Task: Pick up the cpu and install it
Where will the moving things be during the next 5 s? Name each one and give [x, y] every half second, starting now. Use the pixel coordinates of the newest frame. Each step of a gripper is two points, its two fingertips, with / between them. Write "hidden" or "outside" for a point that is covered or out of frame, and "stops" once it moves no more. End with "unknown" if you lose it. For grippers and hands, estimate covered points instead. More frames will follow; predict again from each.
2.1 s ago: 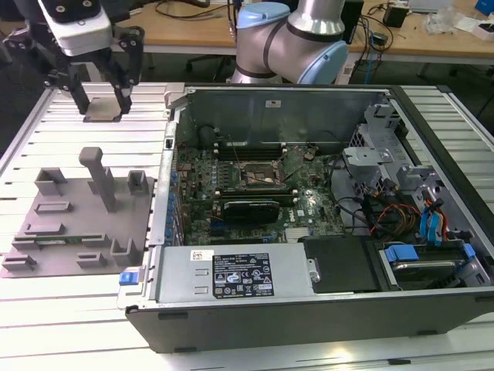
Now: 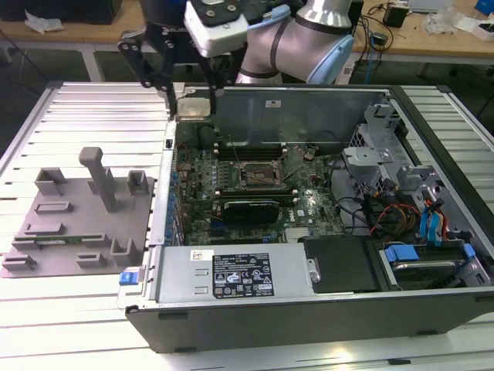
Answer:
square silver CPU: [194, 109] [214, 109] [235, 109] [255, 110] [272, 110] [284, 110] [286, 111] [285, 118] [284, 125] [282, 133] [281, 138]
gripper: [214, 114]/[182, 115] [234, 114]/[201, 115] [253, 114]/[220, 115] [270, 114]/[238, 115] [287, 113]/[255, 115] [300, 113]/[269, 114] [300, 114]/[269, 116] [299, 122]/[268, 123] [297, 130]/[267, 131] [295, 137]/[266, 138] [294, 142]/[265, 143]

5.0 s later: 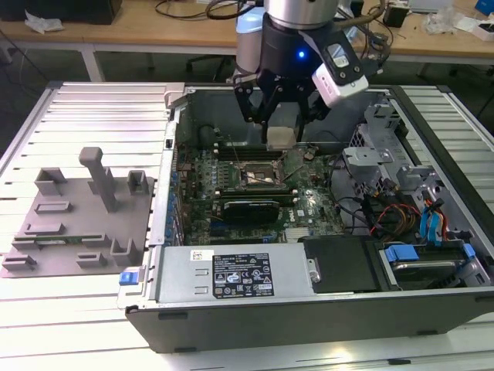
square silver CPU: [281, 138] [280, 146] [278, 150] [276, 150] [274, 150] [272, 149] [268, 146] [265, 144] stops
gripper: [294, 142]/[265, 143] [292, 149]/[264, 150] [291, 154]/[264, 155] [290, 155]/[263, 157] [287, 154]/[261, 155] [284, 150]/[258, 151] [279, 146]/[254, 147] [275, 144]/[251, 145] stops

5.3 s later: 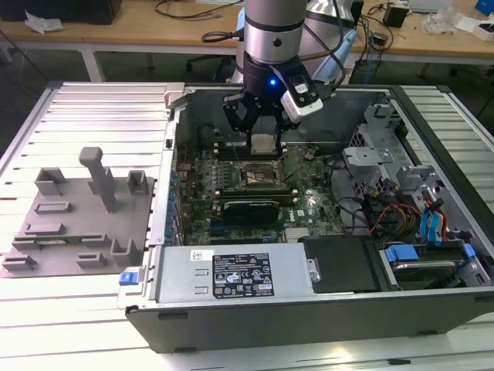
gripper: [275, 145]/[251, 146] [275, 145]/[251, 146] [275, 147]/[251, 146] [276, 148]/[252, 145] [276, 149]/[252, 145] [276, 151]/[253, 144] [276, 153]/[254, 144] [275, 154]/[255, 144] [275, 155]/[256, 143] stops

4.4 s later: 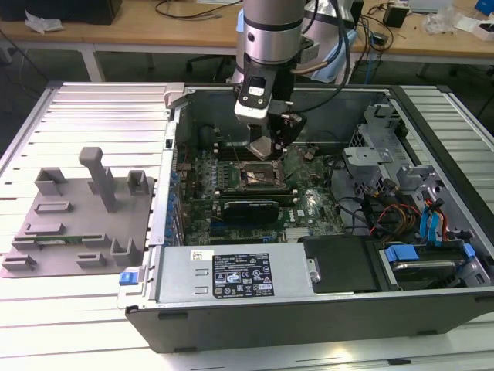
square silver CPU: [263, 148] [263, 148] [263, 149] [263, 149] [263, 149] [264, 150] [264, 151] [264, 152] [263, 156] [262, 160] [261, 163]
gripper: [274, 156]/[257, 143] [273, 157]/[258, 143] [272, 158]/[259, 144] [271, 159]/[260, 144] [269, 160]/[261, 144] [268, 161]/[262, 145] [267, 162]/[263, 145] [268, 164]/[264, 148] [266, 171]/[262, 154] [264, 173]/[261, 157] [263, 174]/[260, 158]

